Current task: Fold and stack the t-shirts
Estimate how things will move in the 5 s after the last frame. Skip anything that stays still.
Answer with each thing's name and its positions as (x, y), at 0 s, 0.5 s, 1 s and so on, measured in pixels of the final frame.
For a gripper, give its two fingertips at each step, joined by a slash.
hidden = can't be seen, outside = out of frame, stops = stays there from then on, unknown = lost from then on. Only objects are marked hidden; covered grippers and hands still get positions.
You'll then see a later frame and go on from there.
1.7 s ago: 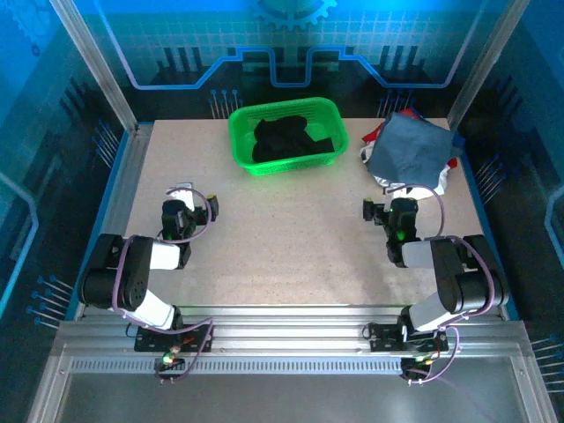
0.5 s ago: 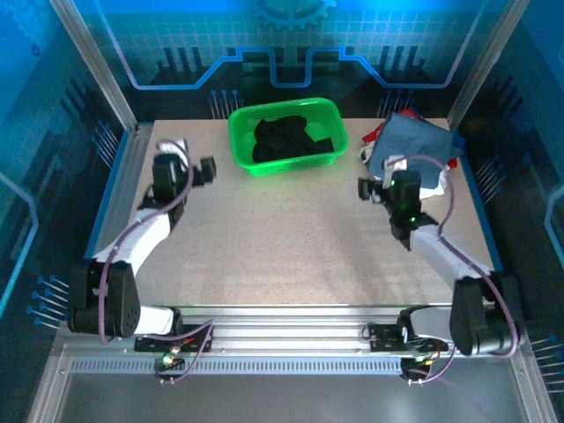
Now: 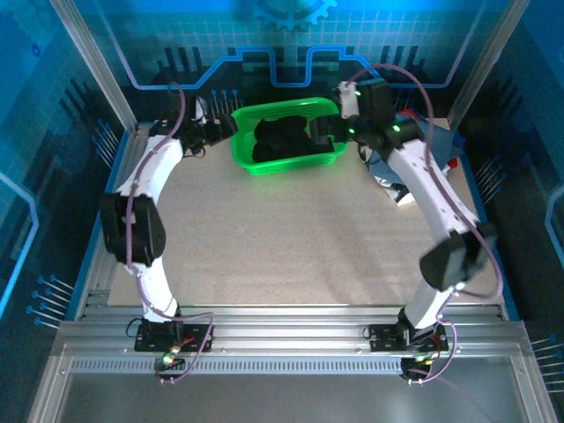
green plastic basket: (287, 136) (285, 143) (283, 151) (280, 164) (269, 177) (232, 171) (180, 157) (169, 152) (167, 150) stops
black t-shirt: (287, 140) (286, 148) (284, 156) (281, 170) (273, 177) (273, 160) (293, 161) (290, 214) stops
robot's left gripper: (208, 141)/(233, 128) (223, 161)/(240, 148) (235, 166)/(239, 163) (231, 195)/(234, 193) (224, 210)/(227, 208) (185, 206)/(187, 203) (157, 202)/(158, 199) (152, 199)/(153, 196) (153, 194)/(155, 170) (206, 183)/(223, 159) (236, 249)/(259, 234)
robot's right gripper: (315, 128)/(345, 123) (279, 139)/(306, 135) (275, 139)/(301, 136) (265, 167)/(290, 160) (267, 183)/(269, 183) (282, 68)/(285, 68) (281, 120)/(288, 121) (291, 167)/(319, 166) (314, 215)/(342, 216) (327, 209)/(351, 218) (327, 207)/(345, 217)

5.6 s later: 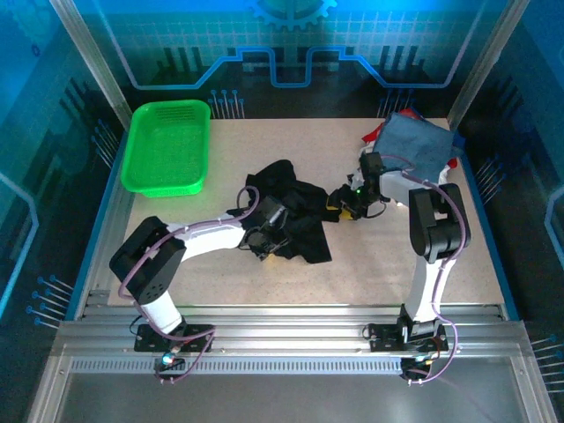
black t-shirt: (290, 214) (288, 198) (287, 168) (287, 165) (287, 182) (286, 200) (286, 204) (286, 205) stops
robot's left gripper: (271, 251)/(285, 242) (259, 222)/(259, 222) (201, 155)/(201, 155) (187, 131)/(188, 130) (199, 143)/(200, 143) (204, 220)/(206, 218) (186, 215)/(202, 199) (198, 259)/(215, 242) (215, 256)/(227, 244) (209, 259)/(210, 258) (194, 261)/(194, 260)
robot's right gripper: (328, 208)/(339, 214) (337, 192)/(338, 193) (377, 111)/(377, 111) (394, 102)/(394, 102) (390, 128)/(390, 128) (387, 176)/(387, 177) (367, 173)/(383, 188) (368, 186)/(388, 202) (366, 195)/(387, 210) (366, 196)/(387, 211) (380, 199)/(402, 215)

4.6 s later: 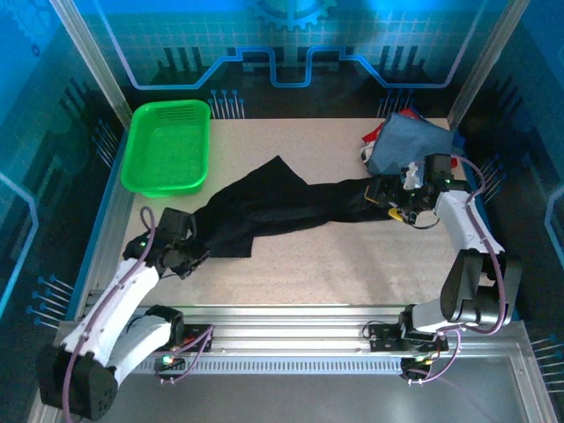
black t-shirt: (285, 206) (282, 207) (277, 212) (277, 212) (277, 212) (280, 214) (286, 216) (292, 219) stops
robot's left gripper: (203, 257)/(203, 257) (191, 262)/(191, 261) (180, 259)/(180, 259) (181, 257)/(181, 257) (181, 257)/(181, 257) (177, 228)/(178, 228) (175, 202)/(175, 202) (177, 235)/(177, 235) (187, 232)/(188, 232) (192, 236)/(193, 236) (192, 237)/(192, 237)
robot's right gripper: (367, 196)/(388, 212) (383, 199)/(404, 215) (372, 183)/(388, 196) (362, 176)/(375, 184) (368, 186)/(369, 186) (390, 146)/(390, 147) (395, 179)/(395, 179) (384, 218)/(385, 218) (371, 196)/(386, 205) (378, 251)/(390, 260) (381, 253)/(383, 254)

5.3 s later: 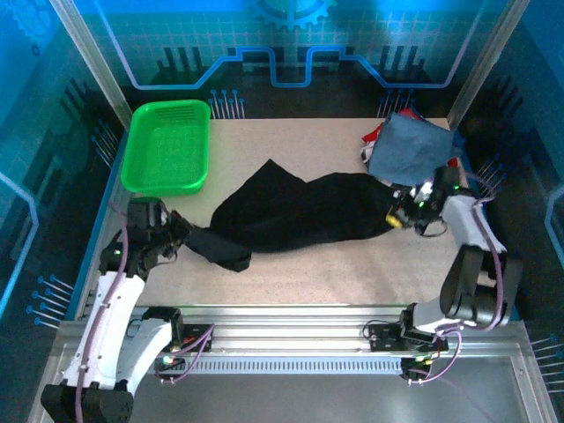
black t-shirt: (293, 213) (276, 184) (288, 162) (302, 162) (306, 126) (297, 102) (295, 175) (294, 190) stops
robot's left gripper: (188, 227)/(188, 227) (171, 140)/(171, 140) (149, 85)/(149, 85) (180, 31)/(180, 31) (175, 7)/(175, 7) (161, 29)/(161, 28) (198, 233)/(200, 229) (171, 264)/(187, 241) (185, 261)/(197, 243) (195, 249)/(196, 248) (193, 246)/(193, 246)
robot's right gripper: (389, 218)/(389, 218) (413, 148)/(413, 148) (441, 105)/(442, 105) (442, 83)/(442, 84) (424, 36)/(424, 37) (426, 53)/(426, 54) (390, 230)/(392, 238) (394, 233)/(401, 248) (375, 252)/(384, 265) (373, 254)/(381, 265) (382, 258)/(382, 259)

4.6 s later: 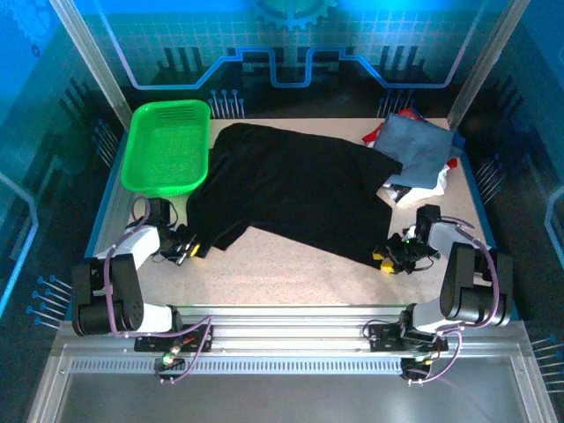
black t-shirt: (294, 190) (294, 190) (293, 202) (292, 217) (290, 226) (289, 222) (289, 218) stops
robot's left gripper: (196, 248)/(196, 248) (191, 245)/(191, 244) (190, 243)/(190, 243) (183, 260)/(183, 260) (181, 269)/(181, 268) (184, 243)/(184, 242) (185, 225)/(185, 225) (192, 222)/(193, 221) (184, 219)/(202, 198) (190, 254)/(205, 236) (198, 253)/(207, 243)
robot's right gripper: (375, 257)/(381, 265) (388, 251)/(388, 252) (412, 255)/(413, 256) (414, 263)/(414, 263) (407, 271)/(408, 271) (406, 255)/(406, 255) (405, 248)/(406, 248) (405, 241)/(406, 242) (405, 220)/(418, 236) (393, 252)/(404, 266) (390, 253)/(391, 254)

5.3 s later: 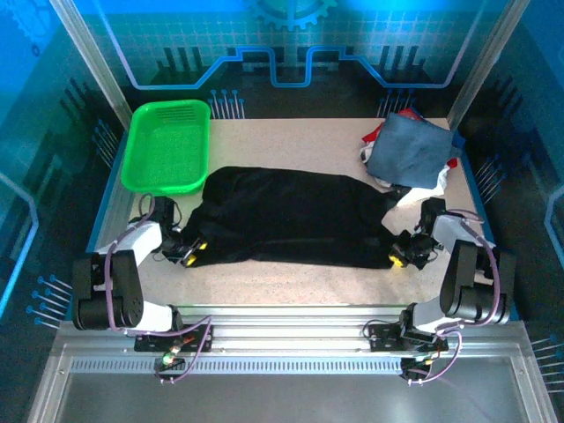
black t-shirt: (290, 219) (293, 227) (293, 227) (293, 227) (293, 227) (293, 227) (293, 227) (293, 227) (292, 227) (289, 231) (276, 246)
robot's left gripper: (194, 257)/(202, 248) (190, 263)/(203, 247) (218, 271)/(231, 255) (225, 271)/(234, 259) (231, 263)/(231, 263) (236, 239)/(237, 239) (248, 219)/(249, 219) (238, 222)/(254, 215) (230, 237)/(239, 232) (207, 256)/(215, 250) (194, 283)/(202, 276)
robot's right gripper: (393, 260)/(394, 260) (389, 261)/(402, 273) (360, 230)/(386, 245) (355, 231)/(380, 244) (354, 231)/(380, 244) (353, 229)/(379, 242) (352, 229)/(377, 242) (351, 236)/(377, 249) (353, 248)/(372, 254) (343, 252)/(360, 253) (330, 269)/(349, 265)

